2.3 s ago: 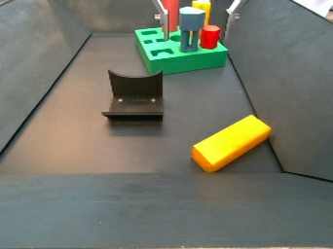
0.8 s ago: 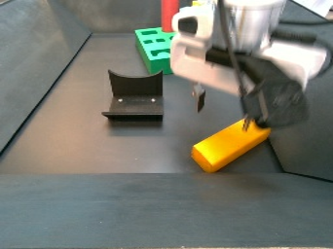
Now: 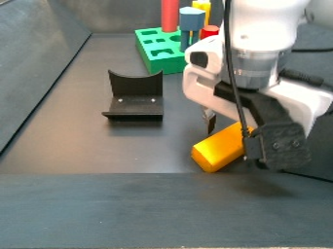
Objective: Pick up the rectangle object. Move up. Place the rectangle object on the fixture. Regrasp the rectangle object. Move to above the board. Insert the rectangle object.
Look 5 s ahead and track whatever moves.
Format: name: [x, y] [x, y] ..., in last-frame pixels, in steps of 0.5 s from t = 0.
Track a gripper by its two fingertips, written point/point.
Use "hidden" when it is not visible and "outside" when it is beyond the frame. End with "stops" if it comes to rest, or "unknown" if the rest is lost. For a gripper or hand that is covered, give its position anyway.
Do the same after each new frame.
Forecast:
yellow rectangular block: [231, 143] [230, 143] [227, 141] [226, 139] [227, 132] [231, 113] [229, 88] [215, 61] [202, 34] [180, 22] [158, 18]
gripper: [211, 133]/[251, 153] [212, 135]/[249, 157] [220, 139]/[236, 149] [218, 137]/[235, 147] [219, 131]/[236, 141] [224, 110]/[244, 120] [231, 83]/[254, 92] [234, 56]/[259, 64] [194, 34]/[217, 39] [169, 25]/[190, 28] [147, 23]/[167, 25]

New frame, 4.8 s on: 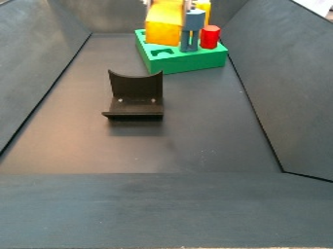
yellow rectangular block: [166, 16] [146, 22] [131, 26] [133, 31] [135, 51] [134, 75] [133, 78] stops
gripper: [155, 21]/[176, 24] [133, 25]/[154, 28] [121, 24]/[142, 26] [123, 22]/[143, 23] [126, 49]/[144, 48] [125, 78]/[142, 78] [125, 79]/[142, 79] [113, 70]/[151, 71] [106, 41]/[149, 42] [103, 9]/[146, 8] outside

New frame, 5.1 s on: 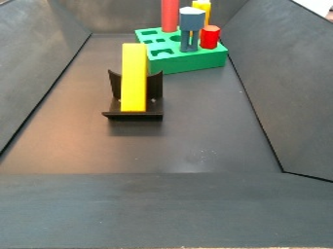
yellow rectangular block: [134, 78] [134, 78] [134, 78] [134, 78] [134, 78] [134, 78] [134, 78] [134, 78] [133, 73] [131, 58] [127, 32]
gripper: outside outside outside outside outside outside [112, 17]/[154, 14] [114, 47]/[153, 45] [127, 63]/[143, 62] [123, 41]/[141, 41] [119, 11]/[140, 12]

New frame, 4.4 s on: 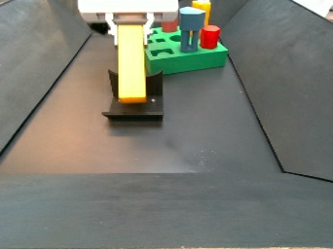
yellow rectangular block: [132, 63] [128, 37] [124, 11] [141, 3] [167, 1] hidden hidden hidden hidden hidden hidden
gripper: [124, 46]/[142, 46] [120, 18]/[140, 19] outside outside outside outside outside outside outside outside outside

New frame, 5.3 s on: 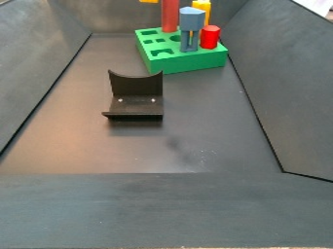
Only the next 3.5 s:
yellow rectangular block: [149, 1] [146, 2] [146, 5] [149, 11] [151, 14] [154, 16] [156, 19] [156, 20]
gripper: outside outside outside outside outside [151, 3]/[162, 3] stops

